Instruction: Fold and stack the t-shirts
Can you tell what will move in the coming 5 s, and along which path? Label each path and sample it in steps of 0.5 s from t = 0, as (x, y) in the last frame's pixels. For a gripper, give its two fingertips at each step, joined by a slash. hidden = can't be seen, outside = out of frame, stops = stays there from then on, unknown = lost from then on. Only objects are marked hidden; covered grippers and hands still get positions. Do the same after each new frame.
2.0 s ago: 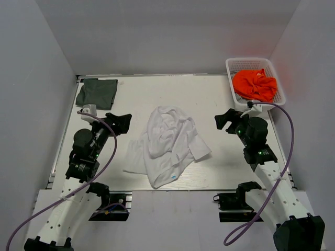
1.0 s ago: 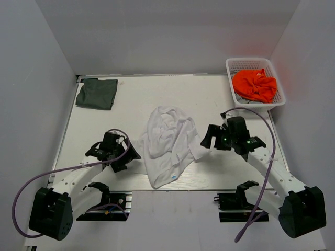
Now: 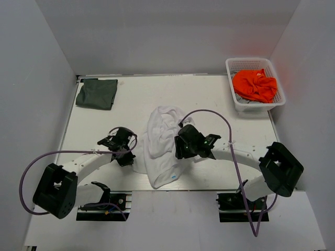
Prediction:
white t-shirt: (166, 145) (166, 145) (166, 145) (168, 132) (175, 120) (174, 103) (173, 68) (175, 113) (176, 125) (176, 125) (171, 132)
robot's left gripper: (132, 162)/(132, 162) (129, 159)/(129, 159) (130, 159)/(130, 159) (126, 129)/(126, 129) (116, 91)/(116, 91) (133, 39)/(133, 39) (113, 44)/(113, 44) (130, 160)/(144, 155) (134, 135)/(149, 130) (142, 103)/(156, 99) (126, 125)/(141, 121)
robot's right gripper: (176, 155)/(183, 154) (186, 152)/(188, 152) (182, 157)/(182, 157) (202, 134)/(202, 134) (231, 100)/(231, 100) (207, 57)/(207, 57) (227, 58)/(227, 58) (218, 135)/(226, 137) (206, 132)/(223, 135) (199, 140)/(215, 142) (202, 141)/(217, 144)

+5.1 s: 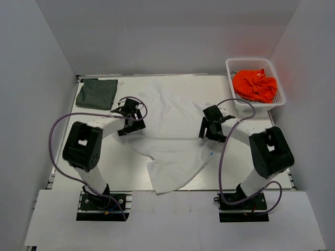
white t-shirt: (170, 134) (178, 130) (179, 129) (179, 130) (178, 134) (177, 135) (177, 135) (175, 136) (172, 136) stops
robot's left gripper: (127, 133)/(141, 128) (126, 142)/(141, 135) (109, 153)/(121, 144) (119, 145)/(119, 145) (113, 146)/(115, 143) (110, 144)/(124, 133) (137, 111)/(151, 105) (131, 113)/(144, 107) (123, 117)/(137, 111) (127, 112)/(141, 107) (129, 120)/(143, 115)
robot's right gripper: (204, 137)/(219, 141) (212, 118)/(226, 122) (195, 143)/(210, 142) (196, 162)/(211, 162) (210, 168)/(227, 173) (210, 149)/(227, 152) (206, 123)/(221, 126) (198, 118)/(212, 118) (188, 105)/(202, 105) (184, 93)/(197, 93) (190, 90)/(203, 93)

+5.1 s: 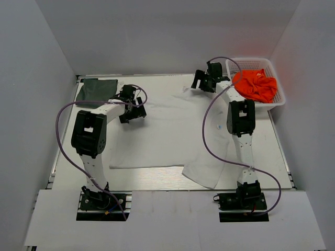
white t-shirt: (172, 135) (172, 133) (172, 132) (172, 131) (172, 126) (174, 119) (174, 119) (174, 119) (174, 119) (173, 119) (172, 117)
robot's left gripper: (129, 121)/(143, 117) (129, 119)/(144, 114) (126, 114)/(141, 109) (119, 142)/(134, 134) (127, 135)/(141, 127) (124, 131)/(138, 123) (113, 157)/(125, 147) (119, 154)/(119, 154) (119, 155)/(119, 155) (120, 153)/(120, 153) (122, 140)/(122, 140)
robot's right gripper: (192, 87)/(204, 90) (194, 83)/(205, 86) (194, 84)/(206, 85) (198, 128)/(212, 130) (201, 125)/(214, 128) (203, 122)/(217, 124) (208, 138)/(223, 141) (212, 154)/(227, 159) (207, 168)/(219, 172) (213, 162)/(213, 162) (207, 132)/(207, 132)

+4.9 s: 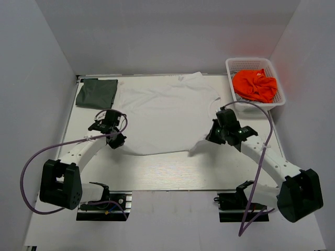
white t-shirt: (172, 118) (172, 111) (172, 107) (173, 107) (173, 107) (174, 117) (175, 138) stops
robot's left gripper: (122, 144)/(122, 144) (122, 126)/(122, 126) (120, 113)/(120, 113) (113, 112)/(125, 102) (121, 120)/(134, 111) (122, 136)/(134, 127) (115, 143)/(128, 132) (112, 120)/(125, 111) (113, 118)/(124, 111) (121, 113)/(121, 113) (122, 113)/(122, 113)
robot's right gripper: (207, 138)/(207, 138) (211, 116)/(211, 116) (210, 105)/(210, 105) (201, 93)/(213, 95) (198, 111)/(211, 113) (201, 131)/(215, 136) (203, 141)/(217, 144) (203, 108)/(218, 112) (203, 102)/(217, 105) (201, 97)/(215, 98) (195, 99)/(207, 99)

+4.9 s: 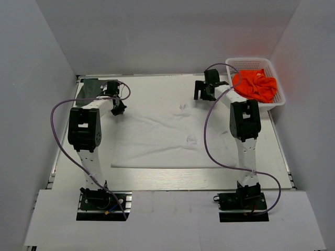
white t-shirt: (175, 139) (175, 139) (175, 139) (175, 140) (175, 140) (175, 140) (174, 142) (173, 148) stops
robot's left gripper: (122, 113)/(122, 113) (122, 113)/(122, 113) (122, 114)/(122, 114) (115, 117)/(121, 114) (118, 115)/(123, 112) (121, 115)/(121, 115) (119, 115)/(119, 115) (116, 127)/(116, 127) (102, 149)/(114, 135) (119, 138)/(130, 127) (114, 148)/(126, 137)
robot's right gripper: (196, 99)/(209, 100) (197, 97)/(201, 97) (200, 102)/(200, 102) (204, 104)/(204, 104) (203, 105)/(203, 105) (204, 105)/(204, 105) (210, 111)/(210, 111) (212, 132)/(212, 132) (207, 151)/(222, 154) (188, 143)/(200, 143) (194, 147)/(207, 151)

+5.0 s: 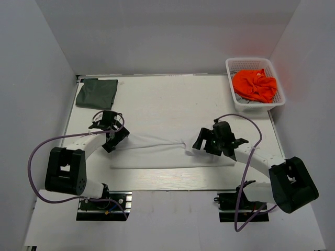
white t-shirt: (173, 150) (169, 136) (172, 127) (175, 129) (175, 132) (175, 130) (175, 125) (176, 121) stops
robot's left gripper: (114, 148)/(126, 137) (123, 152)/(136, 141) (155, 159)/(171, 153) (166, 177)/(184, 177) (144, 174)/(163, 173) (133, 167)/(150, 162) (140, 155)/(157, 151) (149, 159)/(165, 158) (150, 165)/(165, 163) (157, 163)/(161, 163) (160, 158)/(160, 158)
robot's right gripper: (194, 146)/(207, 151) (188, 119)/(201, 123) (175, 101)/(187, 100) (173, 100)/(185, 99) (173, 106)/(187, 104) (177, 132)/(191, 131) (177, 118)/(191, 117) (184, 133)/(197, 133) (189, 162)/(201, 163) (188, 163)/(195, 164) (192, 159)/(192, 159)

